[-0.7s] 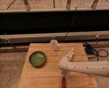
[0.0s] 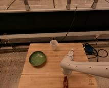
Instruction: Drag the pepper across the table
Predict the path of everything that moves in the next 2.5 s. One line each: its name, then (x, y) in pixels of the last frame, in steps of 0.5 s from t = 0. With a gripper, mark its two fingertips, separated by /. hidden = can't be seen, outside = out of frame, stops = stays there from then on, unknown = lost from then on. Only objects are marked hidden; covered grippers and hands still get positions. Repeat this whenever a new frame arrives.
red pepper: (66, 84) (68, 83) (68, 82) (69, 81) (70, 80) (70, 79)
robot's right gripper: (66, 75)/(65, 74) (68, 74)/(67, 74) (69, 73)/(68, 73) (70, 72)/(69, 72) (70, 71)/(69, 71) (70, 71)/(69, 70)

